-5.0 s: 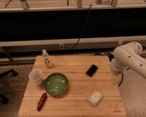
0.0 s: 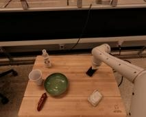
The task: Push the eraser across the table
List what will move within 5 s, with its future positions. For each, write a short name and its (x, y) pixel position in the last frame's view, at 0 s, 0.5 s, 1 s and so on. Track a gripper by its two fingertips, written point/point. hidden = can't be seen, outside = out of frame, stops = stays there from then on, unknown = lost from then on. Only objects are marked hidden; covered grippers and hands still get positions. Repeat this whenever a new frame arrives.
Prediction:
robot's right gripper: (93, 69)/(92, 69) (91, 69)/(91, 68) (92, 71)/(92, 71) (91, 71)/(91, 70) (89, 70)/(89, 69) (93, 71)/(92, 71) (92, 71)/(92, 70) (91, 70)/(91, 70) (97, 71)/(97, 71) (93, 69)/(93, 68) (93, 69)/(93, 68)

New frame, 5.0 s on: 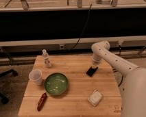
robot's right gripper: (93, 69)/(93, 68) (97, 71)/(97, 71) (93, 68)/(93, 68) (95, 69)/(95, 68) (97, 70)/(97, 70) (93, 67)/(93, 67) (95, 70)/(95, 69) (95, 70)/(95, 69) (93, 69)/(93, 68) (97, 70)/(97, 69) (95, 69)/(95, 68)

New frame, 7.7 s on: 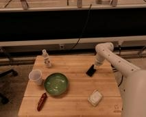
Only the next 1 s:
robot's right gripper: (95, 69)/(95, 69) (96, 70)/(96, 69) (97, 71)/(97, 70)

